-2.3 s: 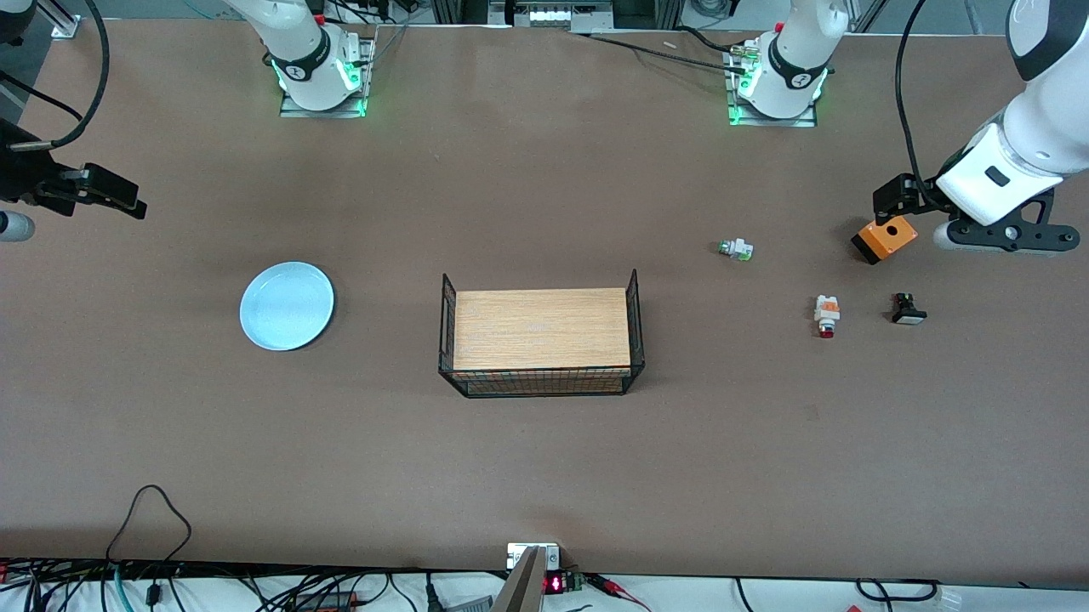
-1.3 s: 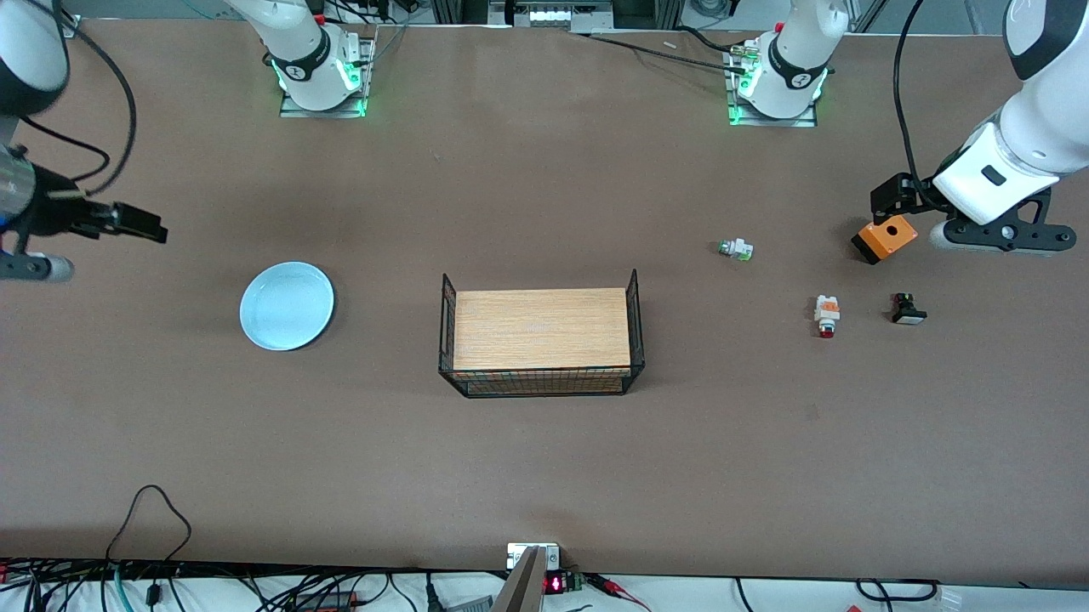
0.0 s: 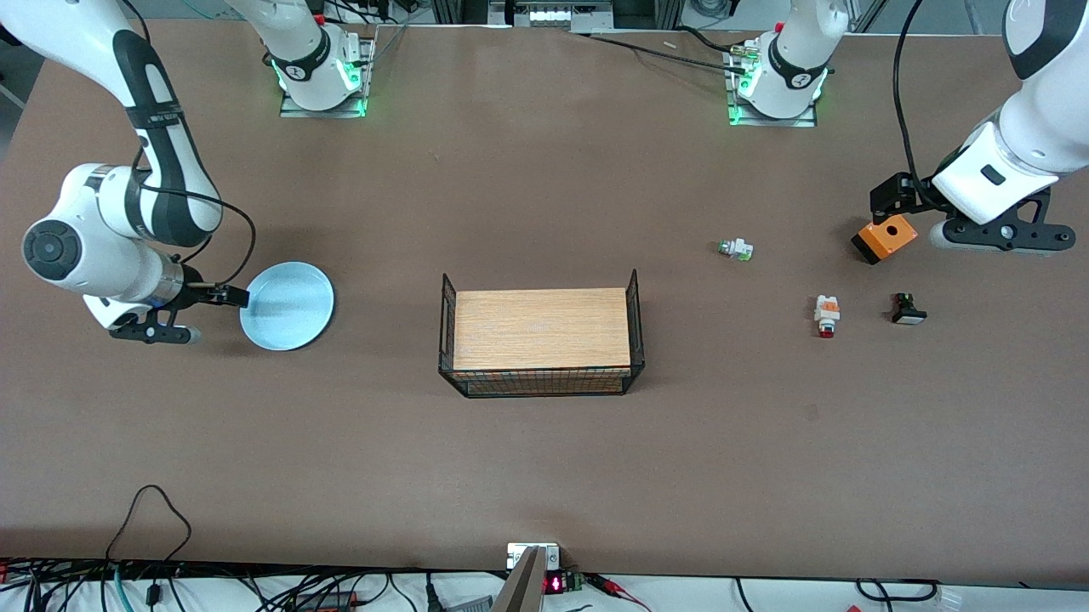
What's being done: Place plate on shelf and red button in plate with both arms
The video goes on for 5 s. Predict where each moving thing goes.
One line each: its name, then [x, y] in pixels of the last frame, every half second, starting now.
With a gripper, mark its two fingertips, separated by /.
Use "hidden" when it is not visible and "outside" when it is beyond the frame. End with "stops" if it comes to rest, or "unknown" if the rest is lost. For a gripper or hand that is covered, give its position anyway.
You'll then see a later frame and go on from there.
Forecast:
light blue plate: [286, 306] [286, 306] [289, 303] [287, 298] [270, 284] [255, 270] [324, 260] [410, 264] [493, 286] [515, 303] [530, 314]
robot's right gripper: [195, 298]/[241, 302] [220, 296]/[262, 300] [240, 299]/[253, 299] [243, 298]/[245, 298] [203, 284]/[204, 284] [193, 260]/[194, 260] [267, 231]/[268, 232] [367, 216]/[368, 216] [443, 245]/[444, 246] [479, 257]/[480, 258] [491, 274]/[493, 274]

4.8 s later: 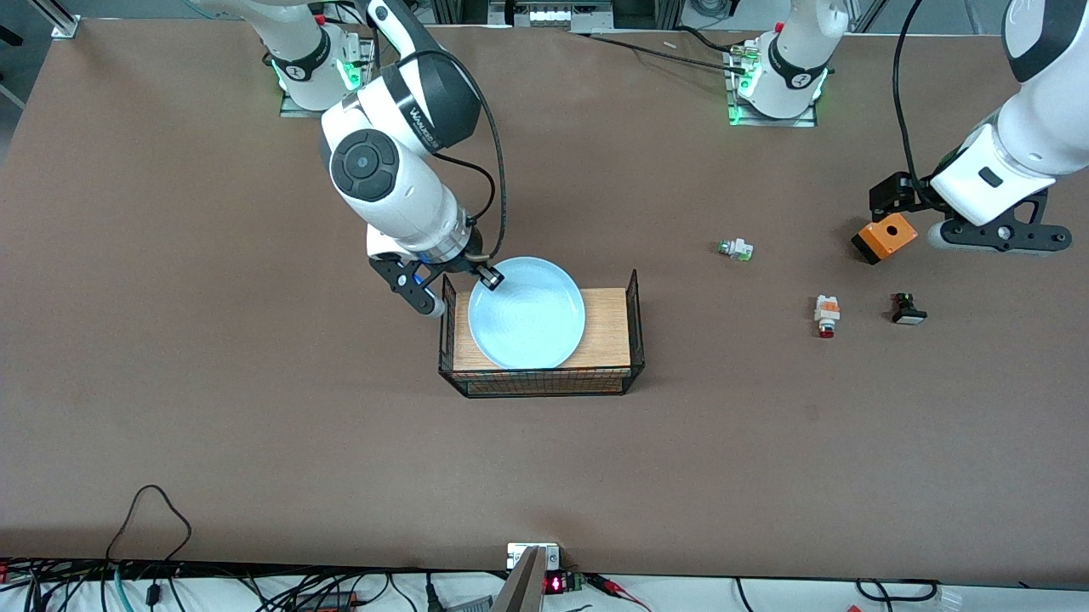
red button with white body: [827, 316] [827, 316] [827, 316] [827, 316] [827, 316] [826, 317] [814, 309] [724, 303] [583, 305] [553, 315] [553, 323]
robot's left gripper: [875, 217]/[942, 221] [847, 221]/[909, 227] [826, 282]/[881, 289] [819, 313]/[865, 323] [812, 312]/[852, 322] [817, 317]/[837, 322] [818, 303]/[839, 310] [695, 266]/[718, 271] [549, 287]/[573, 290] [537, 310]/[559, 314] [533, 310]/[585, 316]
robot's right gripper: [486, 275]/[487, 276] [494, 276]/[495, 277] [490, 281]/[500, 289] [452, 246]/[491, 275] [319, 257]/[368, 279] [181, 284]/[240, 296] [79, 272]/[143, 275] [93, 245]/[156, 247] [82, 229]/[147, 231] stops

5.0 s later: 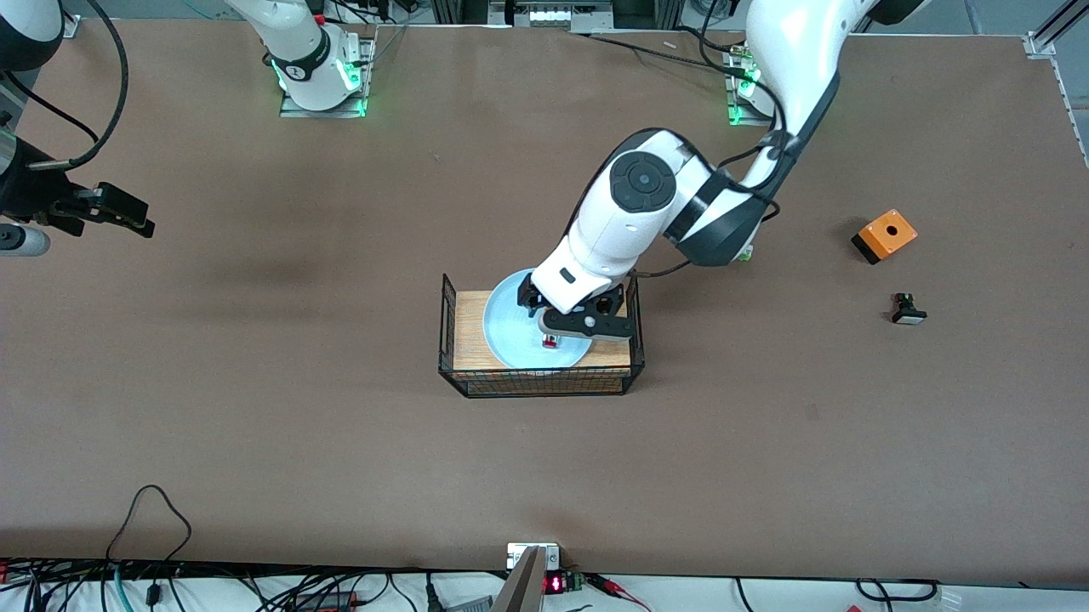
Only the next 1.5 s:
robot's left gripper: [532, 312]/[581, 318] [678, 257]/[742, 251] [855, 244]/[926, 253] [900, 226]/[970, 231]

